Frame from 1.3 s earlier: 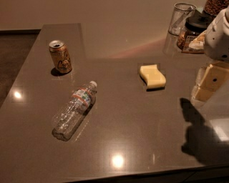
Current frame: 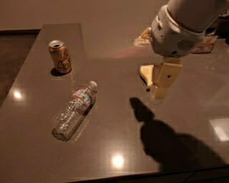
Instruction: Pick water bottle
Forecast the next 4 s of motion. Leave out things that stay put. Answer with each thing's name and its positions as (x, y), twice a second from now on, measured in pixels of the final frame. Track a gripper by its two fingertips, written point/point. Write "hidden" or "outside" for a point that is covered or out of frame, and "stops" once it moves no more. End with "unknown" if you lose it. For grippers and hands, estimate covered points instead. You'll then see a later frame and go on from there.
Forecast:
clear plastic water bottle: (74, 111) (74, 111) (74, 111) (74, 111) (75, 110) (75, 110) (74, 106) (78, 93) (82, 83)
robot gripper: (156, 102)/(135, 44) (126, 111)/(94, 52) (104, 120)/(64, 69) (92, 127)/(48, 85) (96, 127)/(54, 93) (89, 121)/(64, 102) (82, 115)/(67, 101) (85, 101)/(71, 87) (90, 90)/(76, 76)

